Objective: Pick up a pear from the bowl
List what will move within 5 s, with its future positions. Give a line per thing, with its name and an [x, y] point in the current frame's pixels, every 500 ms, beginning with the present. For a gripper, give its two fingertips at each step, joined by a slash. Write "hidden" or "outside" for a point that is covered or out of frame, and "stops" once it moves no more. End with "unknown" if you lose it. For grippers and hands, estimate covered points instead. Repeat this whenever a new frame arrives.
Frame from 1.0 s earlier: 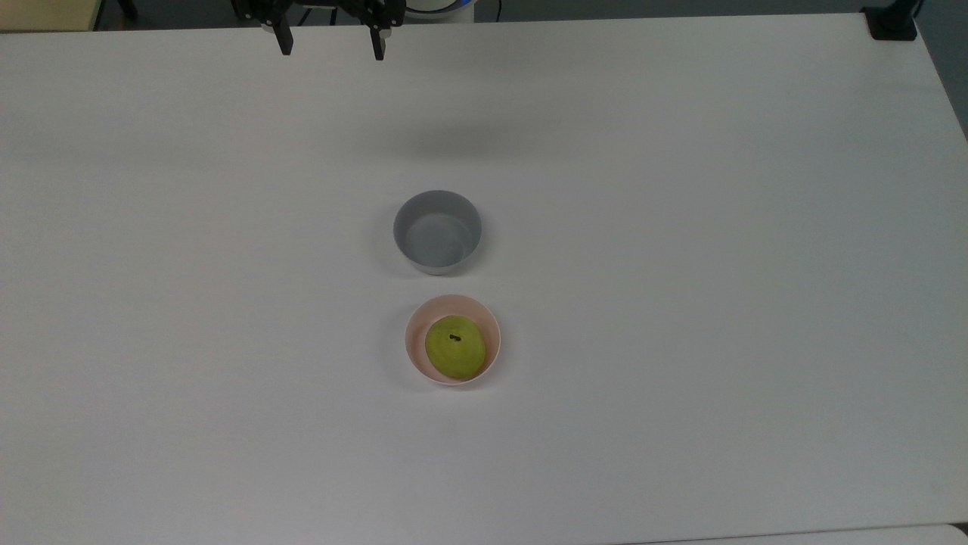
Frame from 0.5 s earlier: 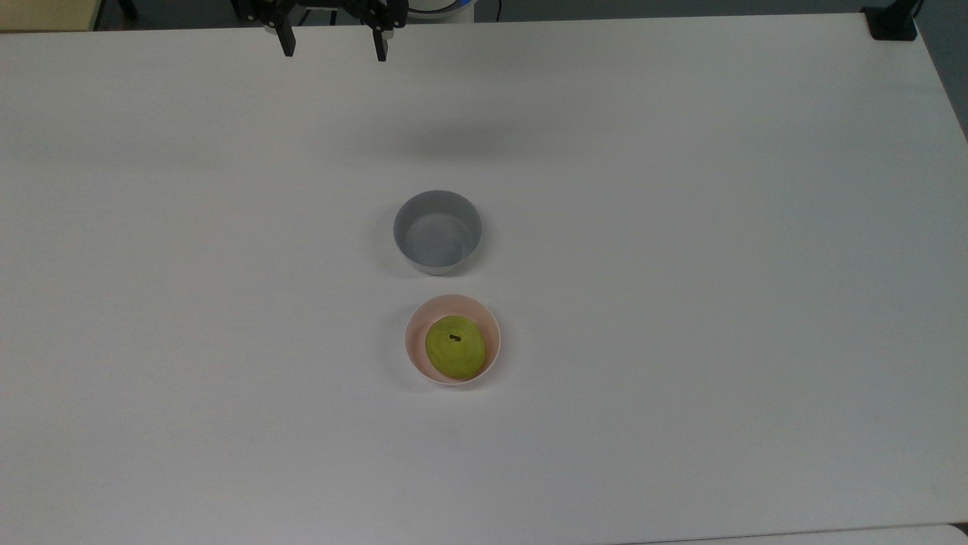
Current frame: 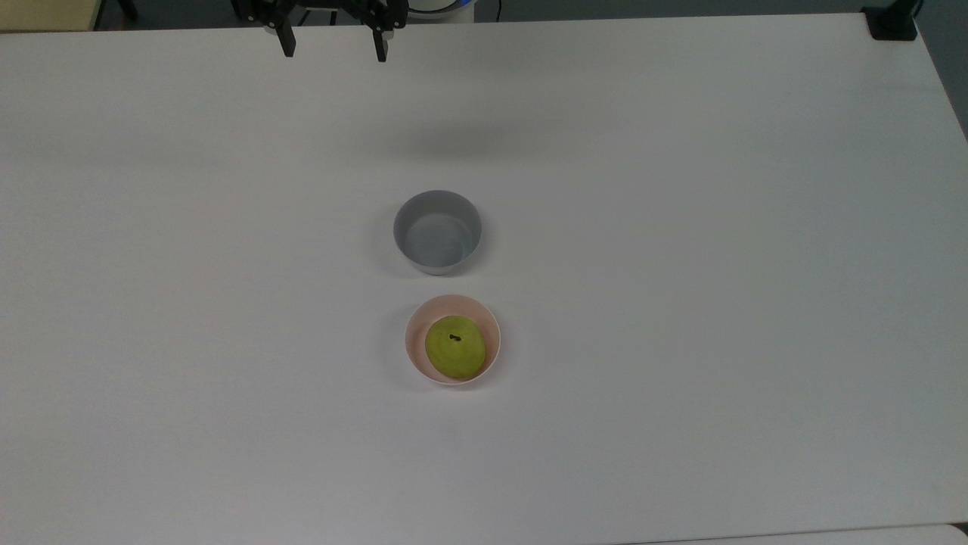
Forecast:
green pear: [455, 347] [455, 347] [455, 347] [455, 347] [455, 347] [455, 347] [455, 347] [450, 351] [446, 350] [423, 323] [346, 265]
gripper: [295, 52]/[379, 57] [304, 83]/[388, 76] [365, 141]/[448, 133] [397, 227]/[476, 237] [423, 259]/[497, 280] [418, 301]/[494, 311] [411, 330]/[483, 334] [425, 341]/[471, 343] [429, 342]/[466, 344] [406, 313]/[446, 317] [314, 252]/[357, 251]

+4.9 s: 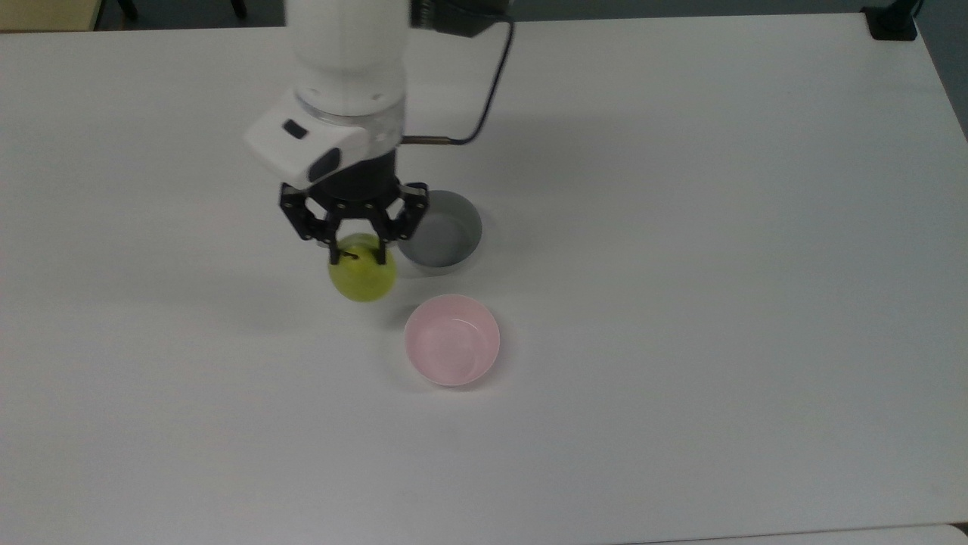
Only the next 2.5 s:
green pear: [363, 266] [253, 257] [180, 320] [195, 344] stops
gripper: [335, 259]/[377, 259] [221, 248]/[264, 247] [150, 305]/[191, 309] [166, 328]/[204, 332] [155, 325]/[211, 333] [149, 280]/[227, 288]

